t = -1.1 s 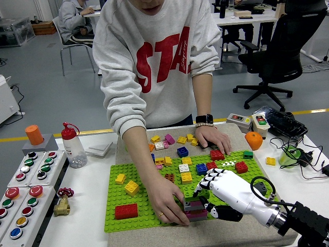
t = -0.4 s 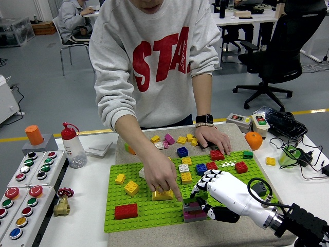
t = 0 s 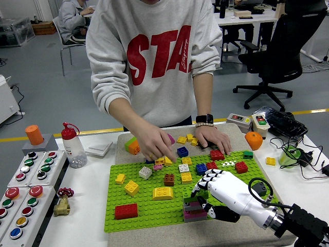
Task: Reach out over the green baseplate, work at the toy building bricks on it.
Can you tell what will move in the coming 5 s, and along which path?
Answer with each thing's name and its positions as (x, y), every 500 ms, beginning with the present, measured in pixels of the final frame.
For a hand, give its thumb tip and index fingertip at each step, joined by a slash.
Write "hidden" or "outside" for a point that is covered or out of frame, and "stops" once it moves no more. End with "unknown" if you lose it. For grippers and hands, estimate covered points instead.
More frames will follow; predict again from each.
human hand on the left: (172, 150)/(175, 161) (112, 112)/(107, 114) (98, 103)/(96, 104) outside outside outside outside outside outside outside outside
human hand on the right: (205, 146)/(223, 153) (202, 143)/(223, 153) (206, 131)/(222, 143) (154, 116)/(169, 120) (95, 118)/(103, 119) outside outside outside outside outside outside

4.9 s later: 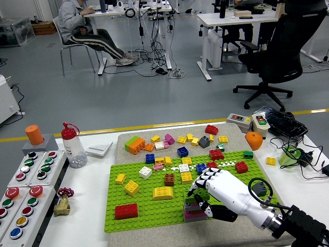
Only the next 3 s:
white and black robot hand: (196, 196)/(189, 195) (203, 174)/(196, 173) (218, 148)/(211, 140) (229, 148)/(223, 138) (240, 154)/(227, 146) (247, 150)/(234, 141) (250, 147)/(238, 137)

